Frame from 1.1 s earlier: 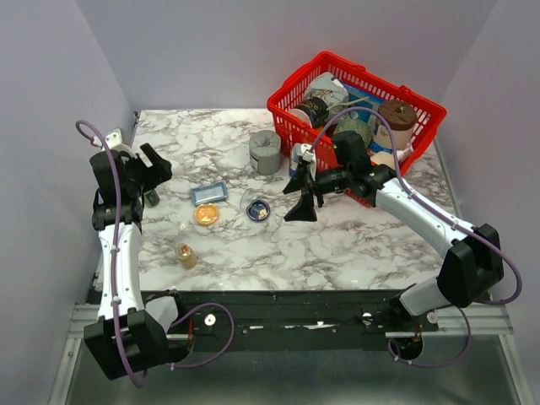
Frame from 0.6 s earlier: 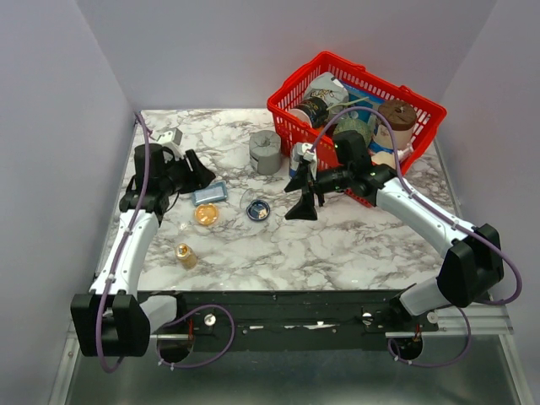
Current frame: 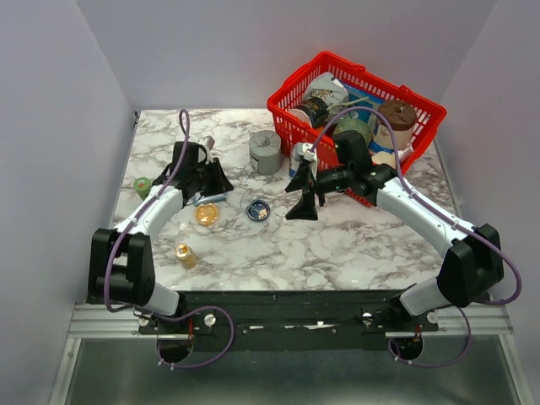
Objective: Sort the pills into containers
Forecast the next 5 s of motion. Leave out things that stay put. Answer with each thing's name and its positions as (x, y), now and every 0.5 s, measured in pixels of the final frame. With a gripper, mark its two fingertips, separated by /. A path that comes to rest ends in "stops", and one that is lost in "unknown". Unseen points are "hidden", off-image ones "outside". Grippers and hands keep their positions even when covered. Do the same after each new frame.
robot's left gripper: (228, 188)/(233, 187) (236, 189)/(239, 188) (242, 190)/(246, 190) (242, 190)/(246, 190) (243, 193)/(247, 192) (247, 194)/(251, 194) (254, 197)/(257, 197) (250, 200)/(254, 199) (247, 195)/(251, 194) (250, 199)/(253, 198) (254, 204)/(257, 203)
robot's right gripper: (286, 216)/(286, 191) (286, 216)/(286, 191) (285, 217)/(286, 193) (278, 209)/(281, 203) (276, 219)/(279, 216) stops

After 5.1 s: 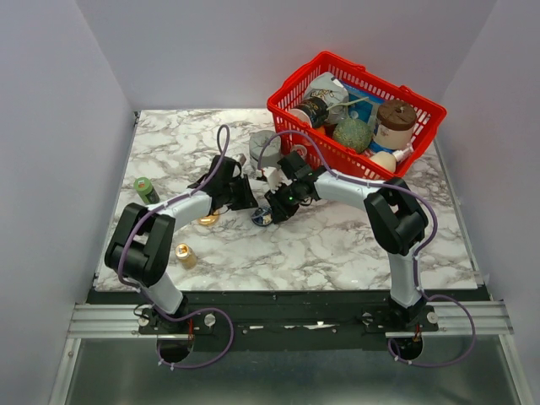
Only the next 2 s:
robot's left gripper: (254, 205)/(257, 204) (251, 206)/(255, 206) (263, 199)/(265, 199) (265, 209)/(267, 209) (250, 185)/(266, 186)
robot's right gripper: (274, 222)/(276, 219) (275, 219)/(279, 213) (282, 211)/(286, 204) (283, 208)/(286, 202) (282, 203)/(286, 195)

